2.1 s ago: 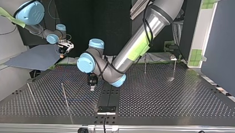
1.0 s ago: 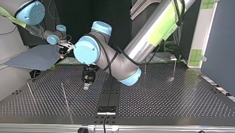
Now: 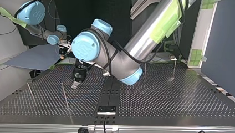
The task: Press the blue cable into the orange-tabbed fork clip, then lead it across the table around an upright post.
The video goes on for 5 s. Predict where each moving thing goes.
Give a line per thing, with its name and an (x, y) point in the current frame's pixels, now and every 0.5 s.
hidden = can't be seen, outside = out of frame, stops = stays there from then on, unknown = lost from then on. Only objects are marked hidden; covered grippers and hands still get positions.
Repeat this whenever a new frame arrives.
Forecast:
robot's left gripper: (75, 84) (79, 83) (82, 84) (83, 84) (85, 82) (86, 82) (89, 83) (92, 80) (100, 74) (106, 68) (111, 59)

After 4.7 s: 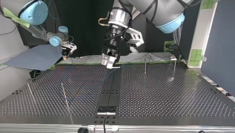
robot's left gripper: (107, 66) (113, 55) (115, 47) (117, 40) (123, 35) (126, 32) (125, 36) stops

